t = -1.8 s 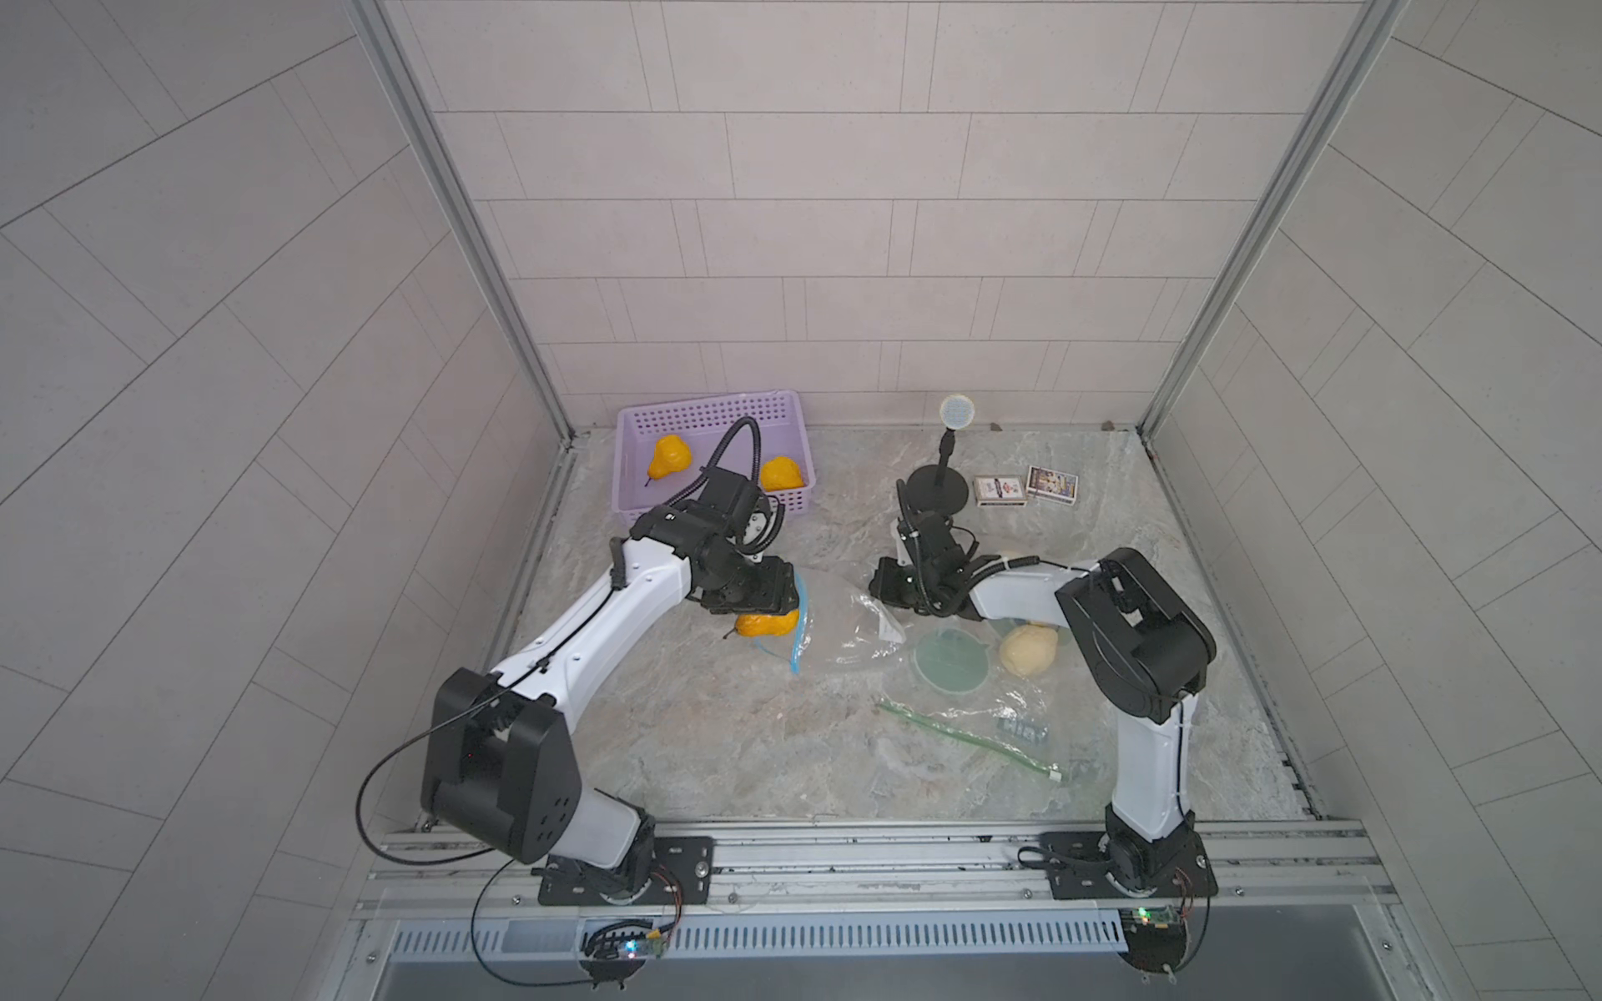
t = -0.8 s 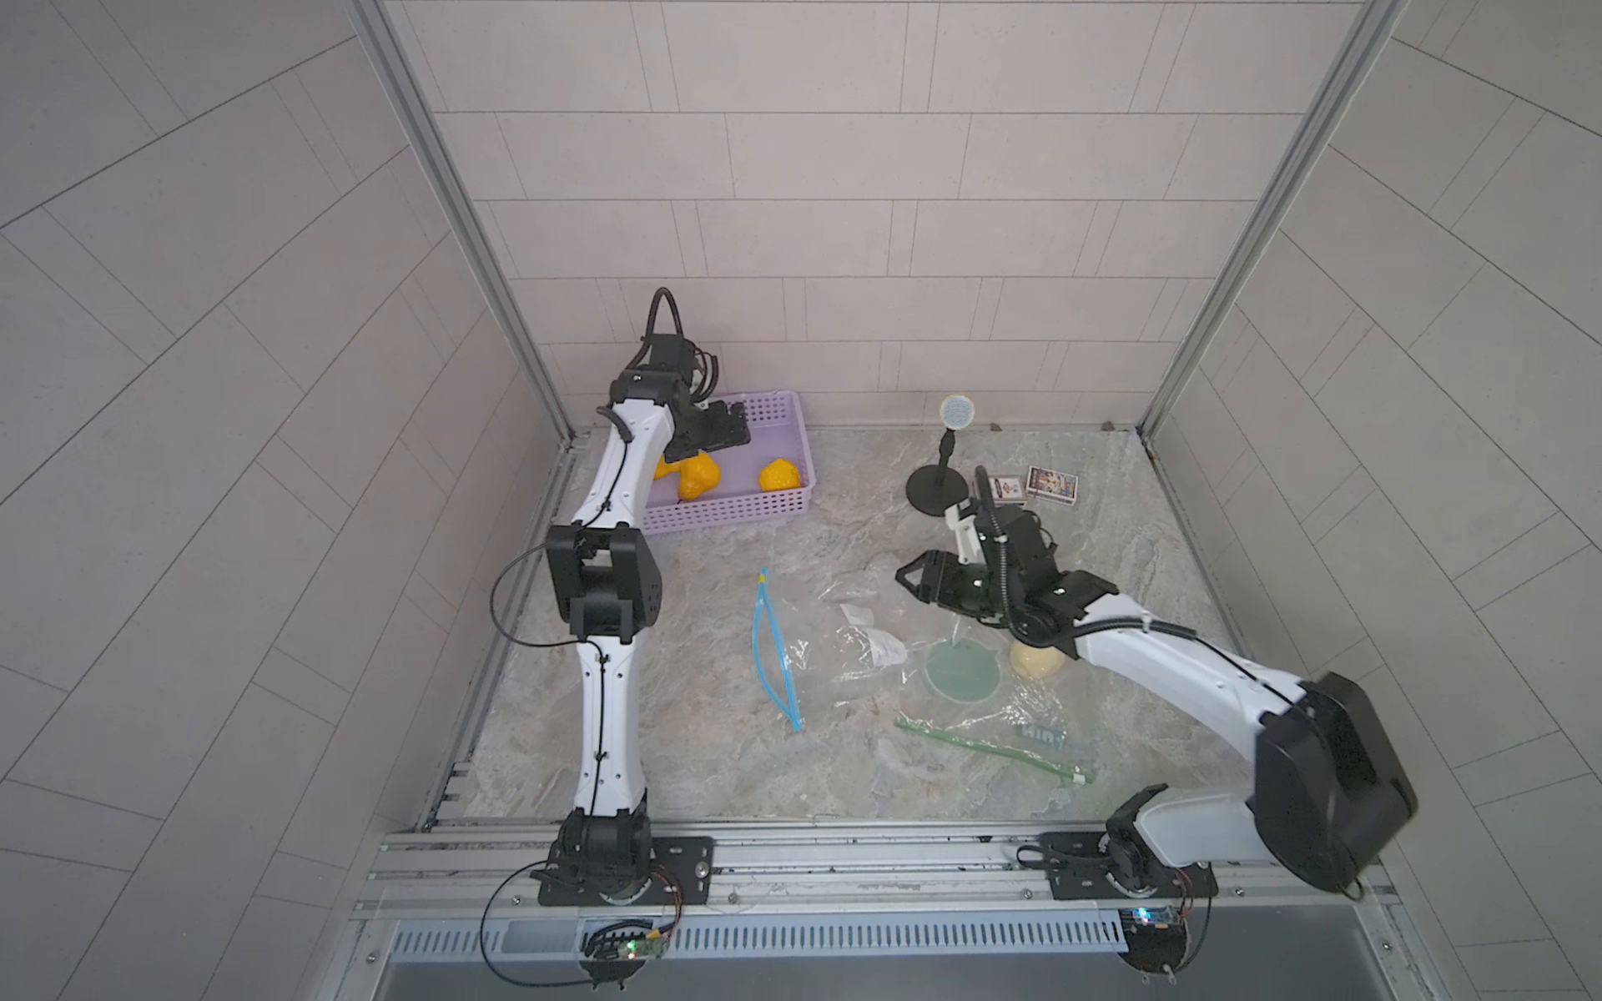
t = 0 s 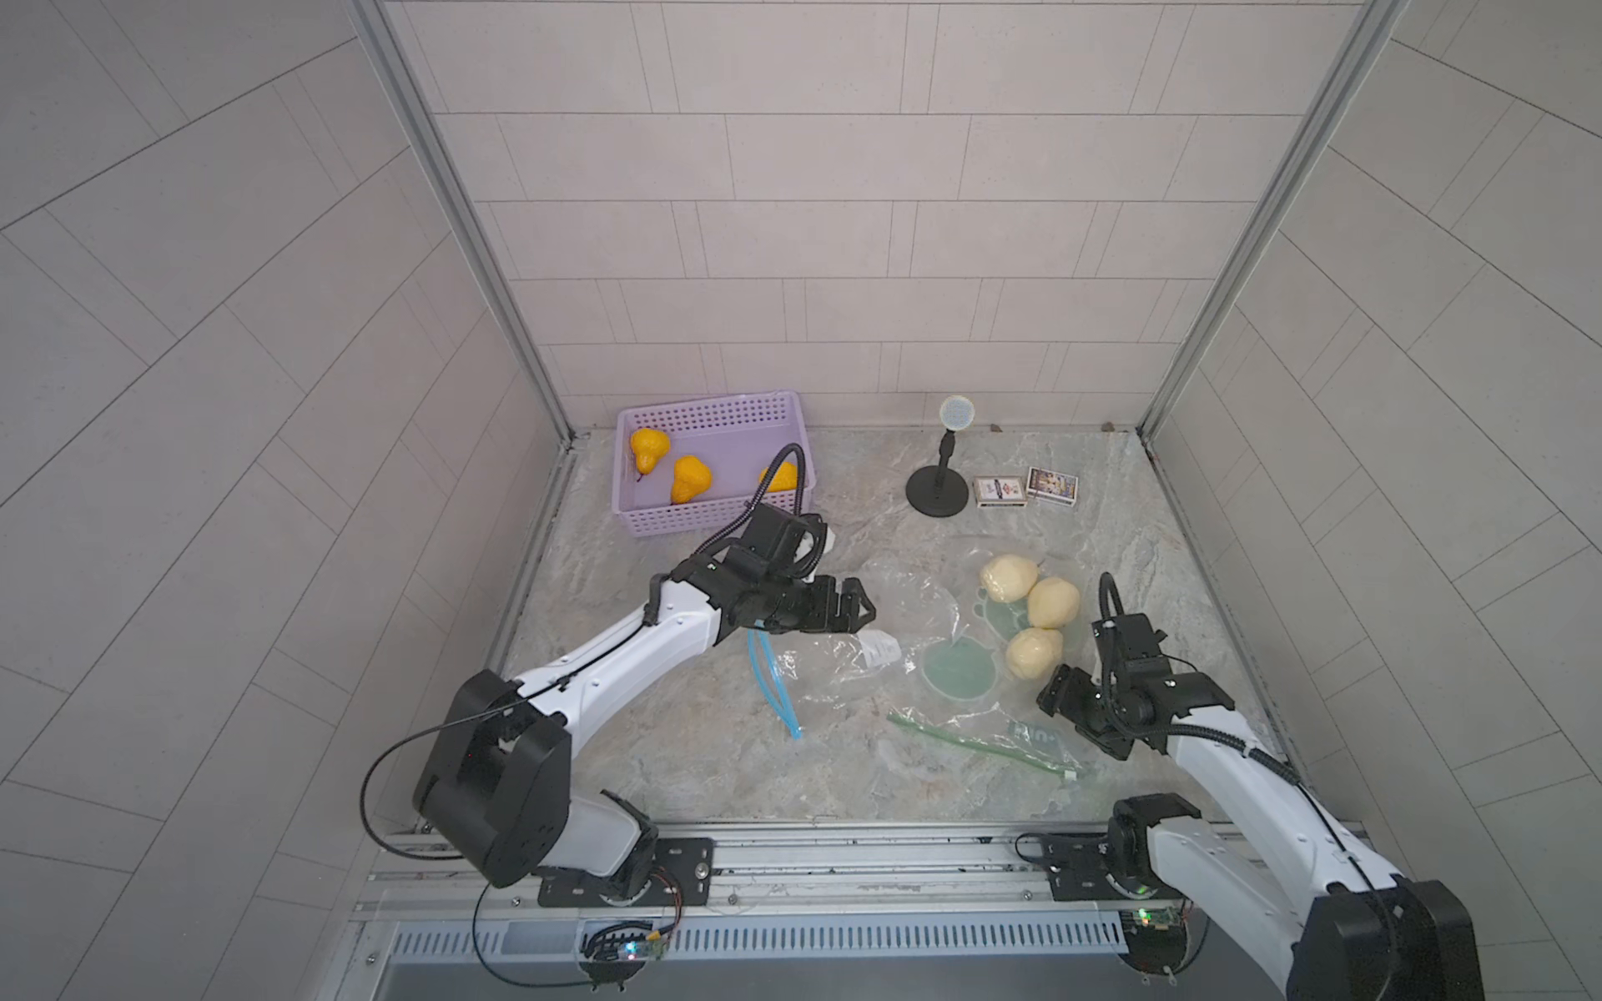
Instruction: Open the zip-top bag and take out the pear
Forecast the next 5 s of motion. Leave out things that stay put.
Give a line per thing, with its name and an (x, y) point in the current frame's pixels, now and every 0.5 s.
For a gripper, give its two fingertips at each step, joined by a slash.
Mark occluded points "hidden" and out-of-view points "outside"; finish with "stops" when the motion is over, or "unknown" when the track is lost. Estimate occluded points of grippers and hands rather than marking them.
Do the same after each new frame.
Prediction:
clear bag with blue zip: (838, 656) (836, 641) (809, 613) (801, 610) (796, 608) (790, 612) (783, 618) stops
clear bag with green zip and print: (999, 666) (966, 641) (941, 613) (944, 616) (949, 615) (951, 603) (940, 615) (911, 648) stops
pale cream pear: (1034, 653) (999, 638) (951, 591) (945, 594) (944, 596) (935, 600) (904, 634) (871, 676) stops
pale cream pear: (1009, 578) (1014, 573) (996, 578) (993, 580) (991, 581) (980, 589) (954, 624) (916, 681) stops
pale cream pear: (1054, 603) (1036, 611) (1011, 591) (1011, 592) (1011, 593) (1011, 597) (997, 619) (961, 671) stops
left gripper: (866, 591)/(874, 621) (871, 598)/(876, 623) (854, 573)/(844, 586) (893, 651)/(884, 662) (924, 685)/(917, 695) (923, 620)/(916, 630) (938, 567)/(931, 577) (949, 588)/(944, 596) (949, 591)/(944, 598) (949, 591)/(944, 598) (958, 580)/(955, 589)
right gripper: (1039, 696)/(1046, 708) (999, 678)/(1006, 688) (981, 618)/(984, 626) (975, 612)/(976, 620) (971, 608)/(971, 616) (979, 574)/(981, 581) (987, 541)/(987, 553) (994, 533)/(979, 563) (969, 568)/(961, 596) (969, 576)/(969, 583) (967, 572)/(967, 580)

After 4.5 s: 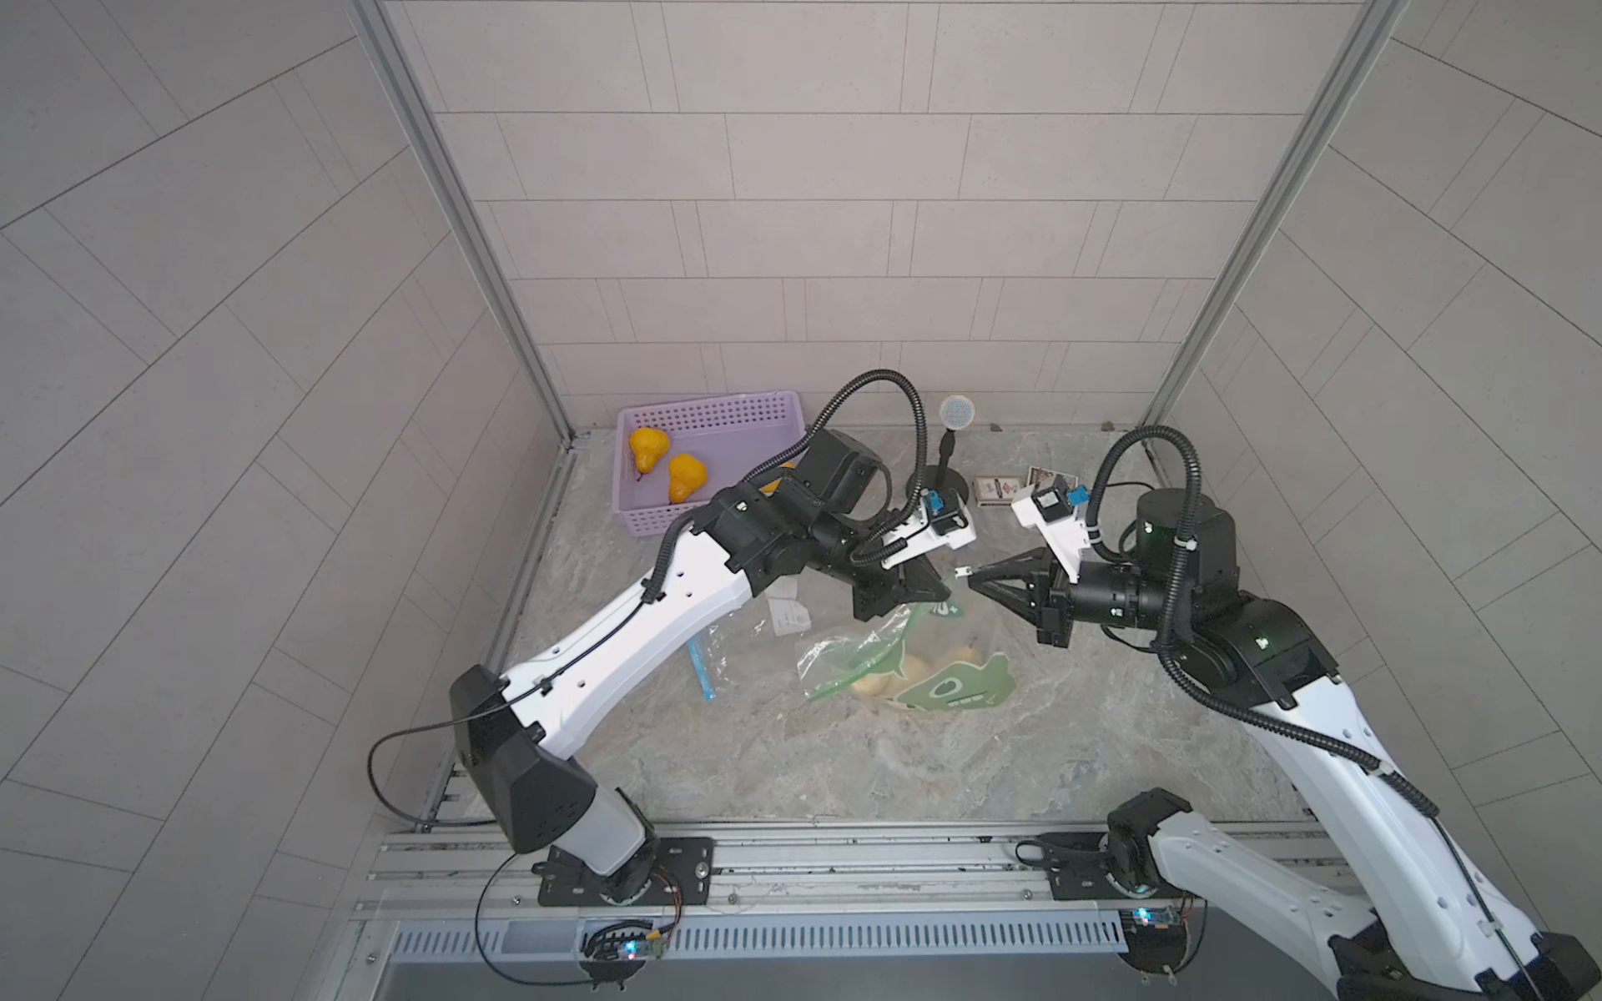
left gripper: (949, 591)/(944, 598) (958, 580)/(955, 589) (965, 572)/(962, 582) (967, 570)/(965, 580) (966, 567)/(964, 578) (970, 562)/(966, 576) (976, 558)/(971, 573) (975, 557)/(970, 572) (966, 556)/(963, 568) (959, 553)/(956, 563) (955, 550)/(953, 558)
right gripper: (969, 576)/(969, 583) (967, 572)/(967, 580) (967, 570)/(967, 578) (970, 569)/(970, 576) (972, 566)/(972, 573) (971, 563)/(971, 571) (967, 563)/(967, 571) (966, 562)/(966, 569) (969, 558)/(968, 568) (967, 551)/(964, 562) (959, 544)/(957, 552)

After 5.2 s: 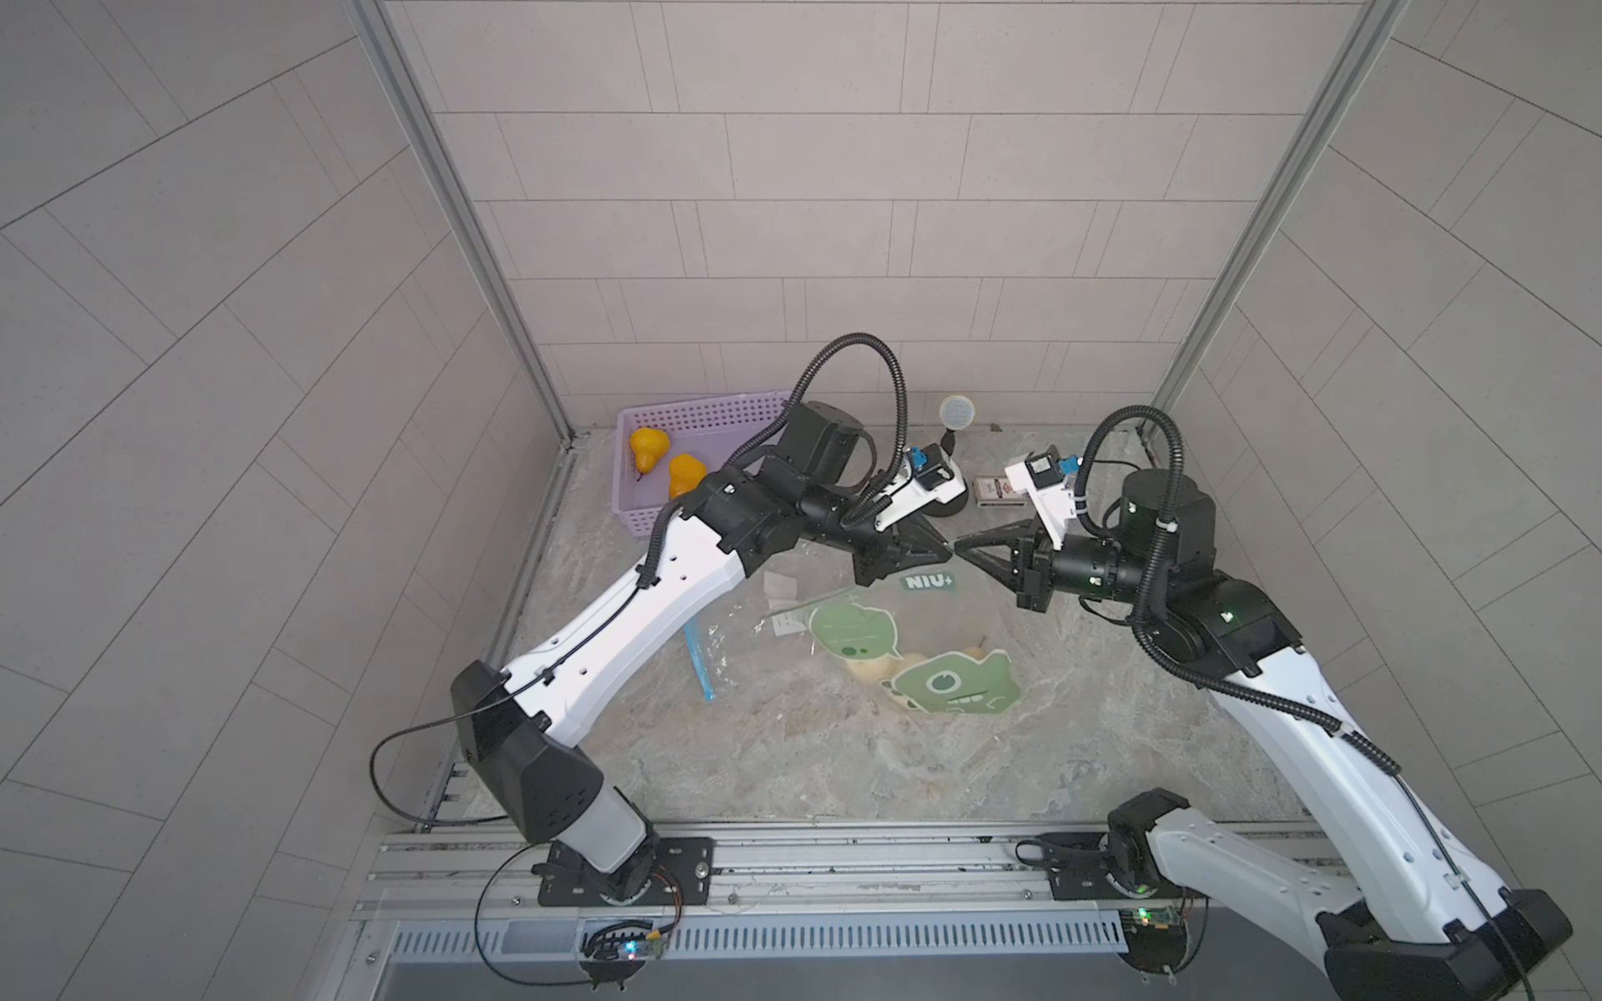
clear bag with blue zip: (776, 616) (776, 616) (776, 616) (781, 616) (748, 616) (731, 618) stops
clear bag with green zip and print: (914, 631) (929, 606) (969, 551) (969, 533) (908, 512) (892, 570) (898, 584) stops
pale cream pear: (871, 661) (888, 644) (931, 608) (926, 593) (866, 535) (860, 569) (859, 581) stops
pale cream pear: (914, 681) (927, 662) (966, 611) (959, 601) (886, 565) (889, 584) (897, 597) stops
pale cream pear: (969, 673) (979, 650) (1006, 593) (1004, 581) (931, 585) (916, 622) (928, 629) stops
left gripper: (954, 548)/(951, 556) (949, 540)/(947, 548) (941, 538)/(939, 546) (889, 511)/(886, 518) (855, 427)/(855, 435) (853, 494)/(851, 502) (854, 516)/(851, 523) (854, 522)/(851, 529) stops
right gripper: (956, 541)/(954, 548) (974, 513)/(974, 521) (1014, 483)/(1011, 495) (1041, 433)/(1039, 445) (962, 439)/(962, 448) (930, 559)/(918, 576) (940, 539)/(918, 561) (905, 521)/(898, 536) (905, 500)/(898, 519) stops

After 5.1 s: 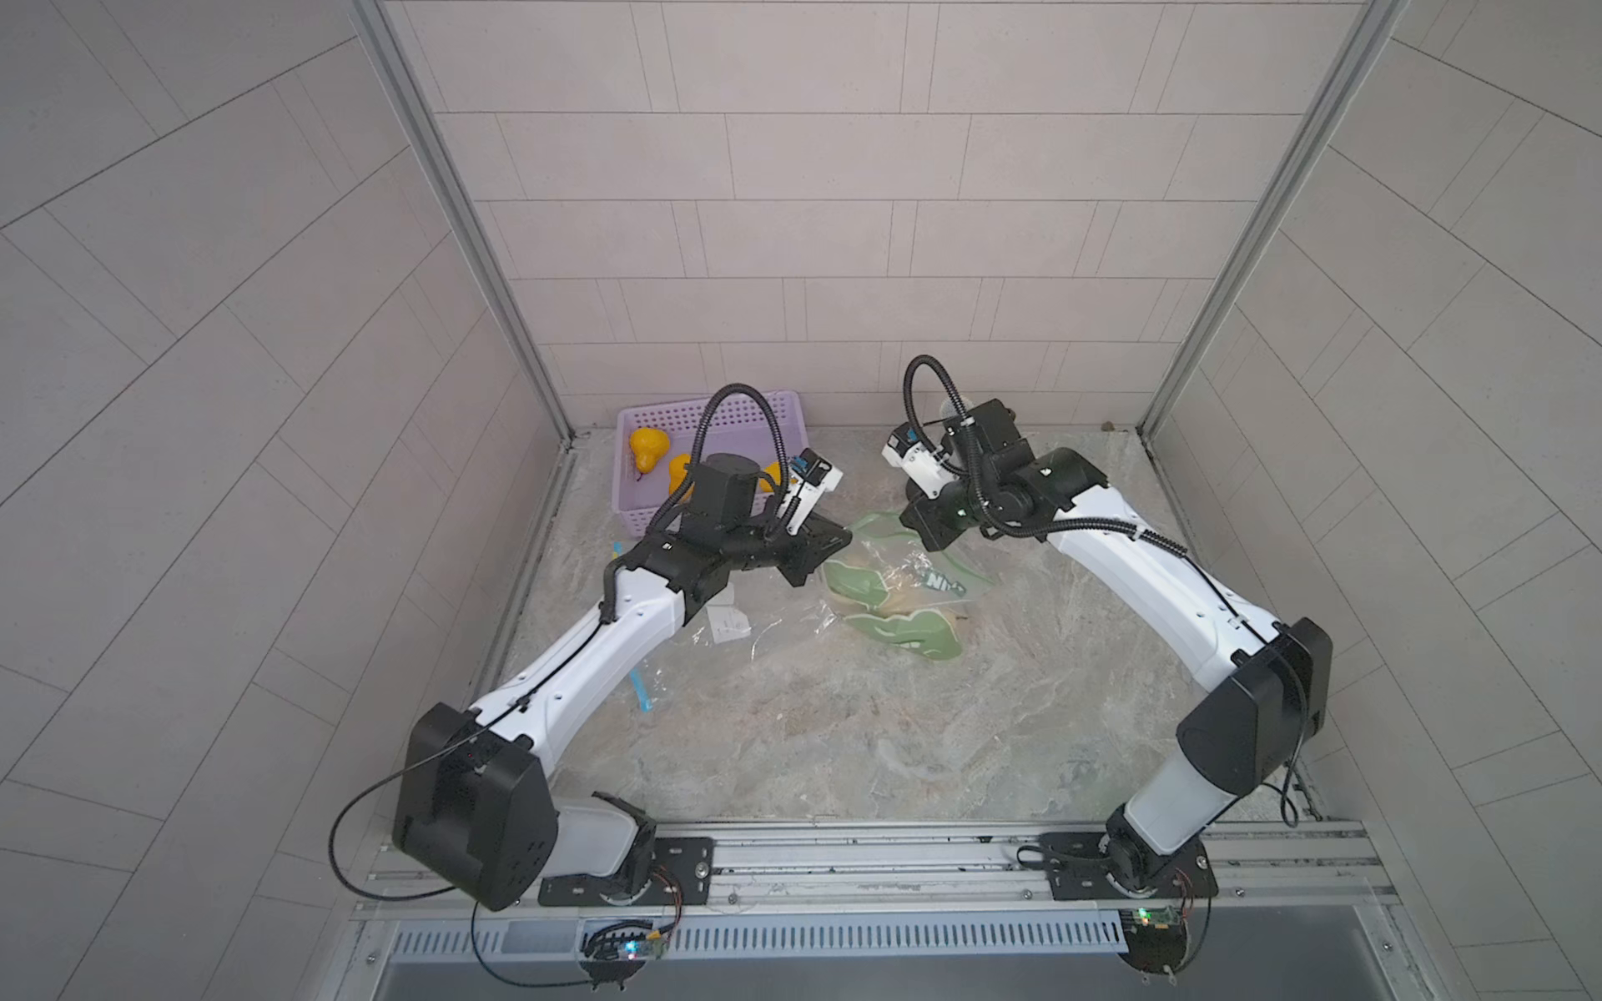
clear bag with green zip and print: (904, 586) (929, 545) (934, 544) (926, 574) (928, 585) (932, 592) (938, 598) (936, 605) (927, 618) (919, 633) (917, 631)
pale cream pear: (861, 583) (890, 544) (915, 535) (919, 553) (920, 559) (922, 562) (927, 566) (930, 572) (930, 586) (926, 608) (929, 594)
pale cream pear: (901, 603) (924, 570) hidden hidden hidden hidden (956, 563) (957, 564) (959, 570) (959, 578) hidden
left gripper: (854, 531)/(851, 538) (874, 466)/(873, 473) (862, 507)/(862, 515) (854, 583)/(854, 590) (874, 596)/(873, 604) (897, 590)/(895, 600) (915, 566)/(914, 576) (914, 601)/(914, 611) (889, 649)/(889, 658) (854, 678)/(854, 686) (860, 633)/(860, 641)
right gripper: (904, 511)/(901, 521) (945, 483)/(944, 493) (937, 520)/(937, 530) (903, 567)/(903, 576) (900, 578)/(900, 586) (908, 588)/(908, 595) (917, 596)/(917, 603) (924, 593)/(924, 600) (927, 590)/(927, 597) (924, 588)/(924, 596) (904, 596)/(904, 603)

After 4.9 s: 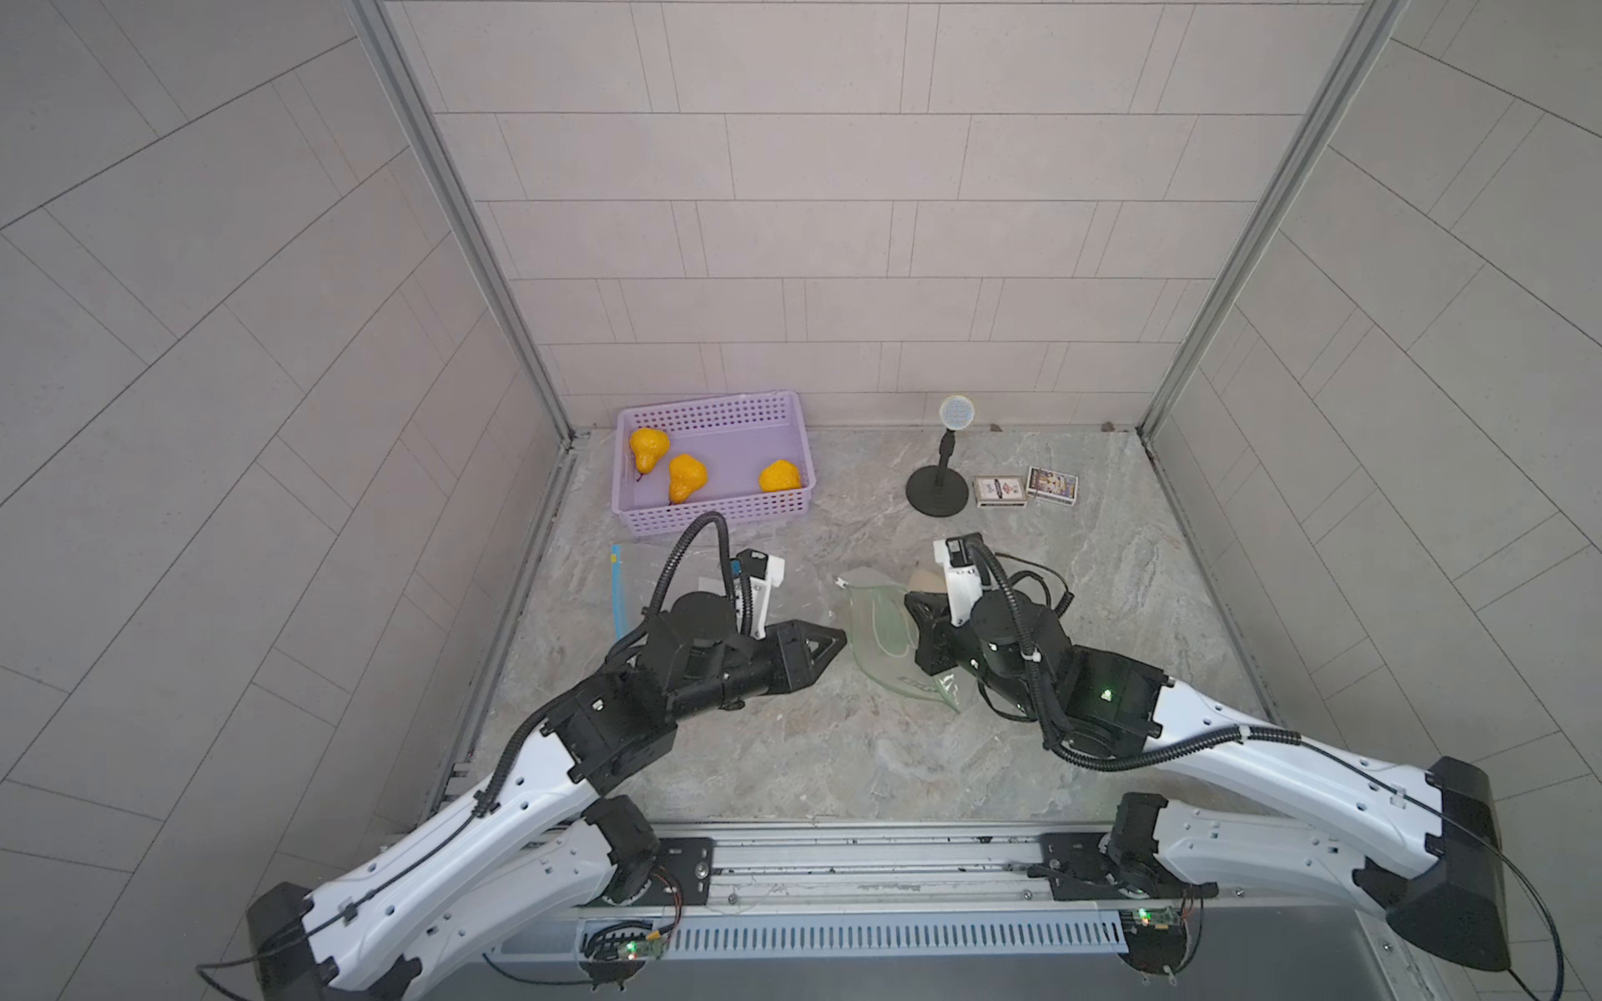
clear bag with green zip and print: (916, 631) (919, 631) (934, 637) (934, 643) (934, 644) (936, 645) (942, 658) (948, 663) stops
pale cream pear: (929, 593) (929, 596) (934, 600) (936, 605) (934, 607) (938, 627) (941, 659) (945, 664) (934, 679) (926, 691) (930, 697)
left gripper: (846, 633)/(846, 641) (914, 633)/(914, 641) (904, 636)/(901, 651) (874, 628)/(871, 653) (874, 629)/(871, 654) (874, 632)/(871, 657) (892, 645)/(887, 672) (896, 654)/(889, 680) (904, 660)/(897, 689) (910, 671)/(903, 702) (931, 682)/(924, 715)
right gripper: (904, 596)/(904, 603) (904, 596)/(904, 603) (913, 604)/(913, 612) (947, 555)/(945, 565) (931, 581)/(928, 594) (927, 585)/(924, 600) (916, 602)/(916, 613) (950, 584)/(950, 594) (949, 632)/(949, 642) (938, 651)/(939, 658) (936, 646)/(938, 657)

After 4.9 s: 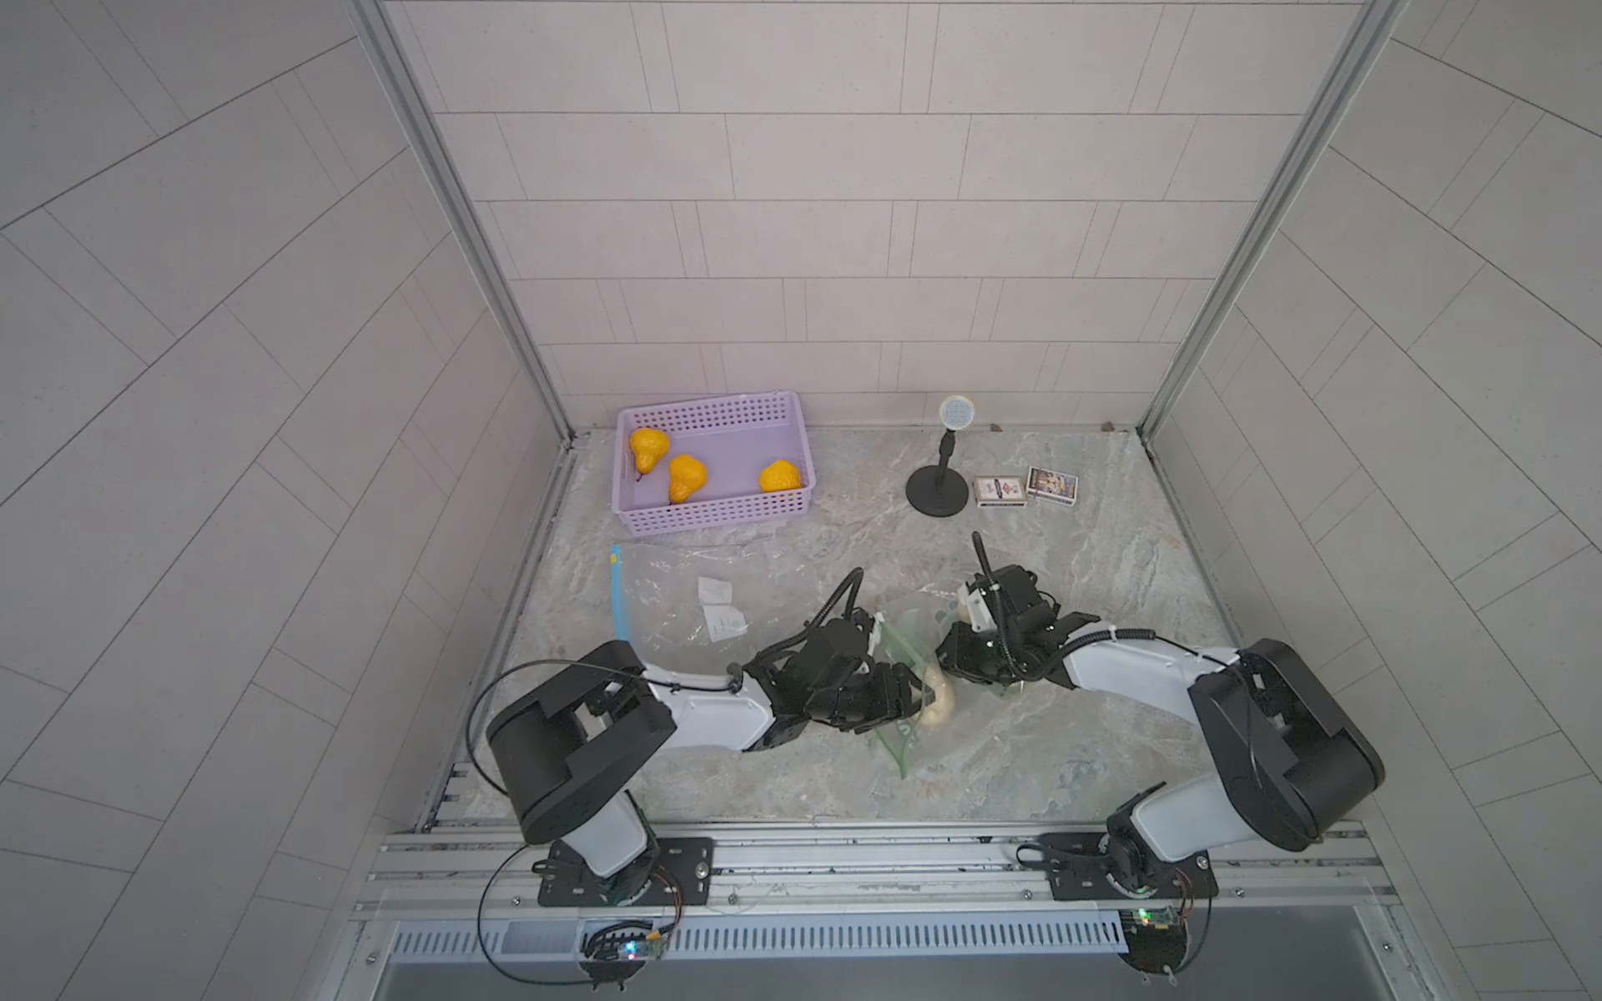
pale cream pear: (929, 696) (936, 703) (929, 706) (914, 703) (871, 662) (796, 567) (733, 455) (723, 468) stops
pale cream pear: (976, 603) (951, 601) (946, 603) (944, 606) (959, 608) stops
left gripper: (929, 681)/(921, 713) (941, 688)/(934, 723) (944, 691)/(936, 728) (929, 688)/(921, 728) (886, 655)/(881, 694) (811, 562)/(804, 595) (741, 438)/(748, 463) (733, 445)/(746, 473) (793, 643)/(804, 671) (836, 648)/(836, 678) (891, 641)/(889, 668)
right gripper: (936, 651)/(939, 661) (934, 628)/(936, 641) (934, 626)/(936, 636) (929, 626)/(931, 636) (934, 647)/(936, 655) (975, 598)/(976, 608) (989, 588)/(991, 598) (996, 601)/(999, 611) (996, 613)/(999, 623) (996, 626)/(999, 633) (984, 631)/(986, 638)

